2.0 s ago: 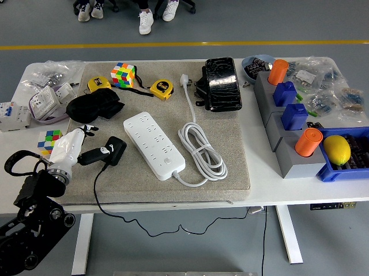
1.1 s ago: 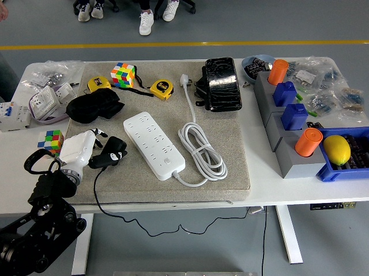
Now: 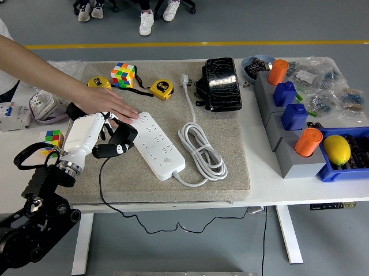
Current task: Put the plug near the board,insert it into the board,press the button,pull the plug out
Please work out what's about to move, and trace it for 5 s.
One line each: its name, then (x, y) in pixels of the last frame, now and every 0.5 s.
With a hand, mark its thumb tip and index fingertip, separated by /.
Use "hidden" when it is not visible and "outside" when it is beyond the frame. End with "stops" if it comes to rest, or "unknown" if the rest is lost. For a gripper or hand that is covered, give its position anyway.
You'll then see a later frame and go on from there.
black power adapter plug: (123, 137) (141, 144) (137, 147) (133, 149) (135, 149) (135, 149) (136, 148) (135, 148) (135, 148) (135, 148) (138, 147)
white and black robot hand: (133, 145)/(120, 123) (149, 153)/(141, 131) (145, 155)/(137, 133) (140, 157)/(133, 134) (142, 157)/(135, 135) (143, 156)/(136, 132) (145, 147)/(137, 118) (146, 160)/(135, 133) (146, 165)/(133, 137) (149, 166)/(135, 137) (156, 167)/(142, 136)
human hand: (116, 125)/(132, 122) (117, 122)/(133, 120) (117, 123)/(132, 121) (115, 124)/(132, 122) (116, 125)/(133, 122) (115, 125)/(133, 122) (117, 128)/(132, 123) (117, 128)/(134, 125) (133, 131)/(138, 123) (134, 129)/(148, 128) (135, 129)/(148, 128)

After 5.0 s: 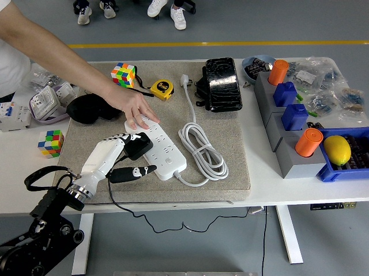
white and black robot hand: (156, 167)/(142, 136) (164, 164)/(150, 133) (162, 156)/(151, 129) (176, 158)/(168, 133) (184, 181)/(184, 155) (166, 187)/(172, 156) (162, 191)/(170, 159) (161, 193)/(170, 161) (164, 185)/(170, 155) (176, 147)/(174, 134) (176, 148)/(171, 140)
human hand: (135, 129)/(148, 128) (135, 129)/(148, 128) (134, 128)/(147, 127) (133, 127)/(147, 127) (132, 131)/(146, 130) (127, 135)/(142, 133) (126, 136)/(141, 133) (126, 136)/(141, 133) (126, 135)/(140, 133) (127, 134)/(138, 131) (117, 121)/(127, 125)

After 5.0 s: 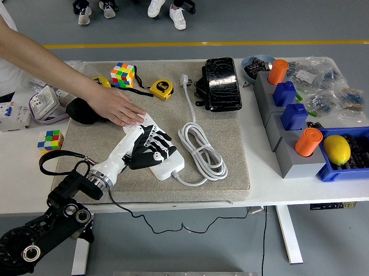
white and black robot hand: (176, 148)/(171, 140) (176, 171)/(173, 156) (164, 191)/(171, 163) (165, 192)/(171, 162) (165, 190)/(171, 162) (165, 190)/(170, 158) (163, 191)/(170, 159) (169, 161)/(172, 131) (163, 136)/(160, 118) (152, 144)/(143, 122) (151, 151)/(139, 127)

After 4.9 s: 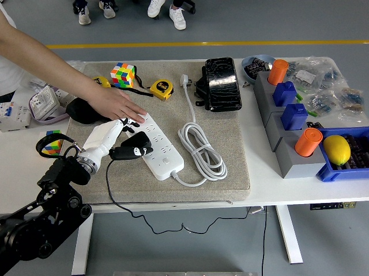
black power adapter plug: (136, 145) (136, 143) (133, 136) (113, 136) (106, 142) (104, 145) stops
white and black robot hand: (153, 150)/(139, 126) (145, 152)/(139, 129) (141, 145)/(136, 123) (122, 145)/(116, 123) (116, 149)/(109, 128) (115, 148)/(104, 124) (108, 116)/(92, 94) (84, 104)/(73, 92) (74, 106)/(67, 90) (71, 104)/(65, 91) (66, 100)/(59, 96)
human hand: (117, 121)/(128, 125) (117, 121)/(129, 125) (117, 121)/(129, 125) (117, 121)/(128, 125) (103, 109)/(114, 116) (31, 51)/(45, 74) (44, 7)/(48, 11) outside outside outside outside

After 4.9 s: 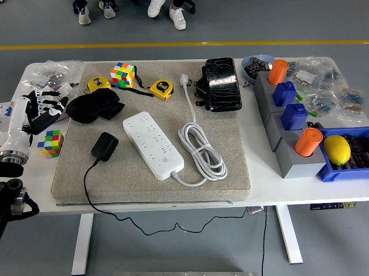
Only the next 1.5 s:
white and black robot hand: (66, 98)/(59, 94) (66, 107)/(60, 104) (66, 113)/(60, 112) (66, 114)/(59, 112)

